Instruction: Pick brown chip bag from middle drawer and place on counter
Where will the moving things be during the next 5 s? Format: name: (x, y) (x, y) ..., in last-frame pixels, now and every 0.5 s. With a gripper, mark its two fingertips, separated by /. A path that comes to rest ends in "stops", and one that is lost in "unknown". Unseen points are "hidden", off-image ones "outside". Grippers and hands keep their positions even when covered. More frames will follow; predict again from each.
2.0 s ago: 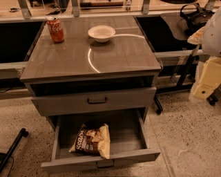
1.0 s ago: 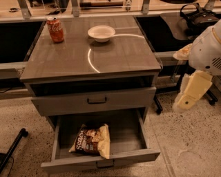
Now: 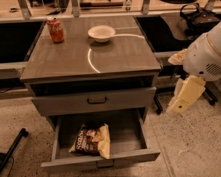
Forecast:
robot gripper with yellow fingers: (169, 113)/(169, 60) (157, 123)/(162, 72) (142, 132)/(151, 84) (129, 138)/(139, 94) (124, 141)/(134, 99) (123, 142)/(133, 102) (119, 148)/(129, 111) (117, 147)/(129, 112) (113, 146)/(126, 114) (106, 146)/(119, 116) (102, 146)/(114, 118)

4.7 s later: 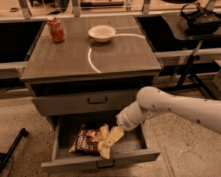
brown chip bag: (92, 140) (92, 140) (92, 140) (92, 140) (92, 140) (92, 141) (91, 142) (92, 143) (95, 141) (105, 136) (111, 133)
robot gripper with yellow fingers: (104, 146)/(116, 117) (101, 146)/(113, 118) (98, 146)/(109, 120) (96, 145)/(107, 121) (95, 144)/(105, 122) (94, 143)/(101, 125) (95, 140)/(98, 131) (98, 137)/(99, 134) (100, 135)/(101, 132) (108, 130)/(109, 126) (114, 127)/(115, 122)

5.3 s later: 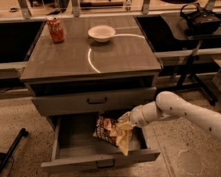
brown chip bag: (114, 132) (111, 136) (108, 143) (112, 138) (117, 128) (119, 122) (121, 116) (125, 97) (127, 84) (128, 75) (126, 59)
robot gripper with yellow fingers: (117, 125)/(117, 121) (113, 130)/(114, 126) (110, 136)/(110, 132) (114, 130)/(114, 126) (120, 119)/(120, 115) (123, 111)/(123, 106) (126, 103)/(125, 97) (134, 81)/(133, 74) (137, 67)/(135, 60) (137, 56)/(135, 50) (134, 39)/(132, 32)

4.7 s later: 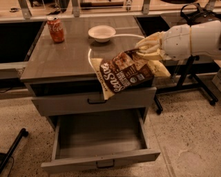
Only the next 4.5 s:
brown chip bag: (128, 72) (125, 53) (121, 38) (119, 30) (117, 30) (115, 33) (114, 36) (112, 38) (113, 45) (113, 45)
robot gripper with yellow fingers: (137, 53)/(135, 47) (132, 31)/(131, 25) (129, 15)/(128, 9) (127, 7)/(126, 1) (125, 9)/(124, 3) (123, 14)/(124, 8) (122, 18)/(123, 13) (121, 21)/(123, 17) (118, 28)/(124, 16) (121, 35)/(136, 4)

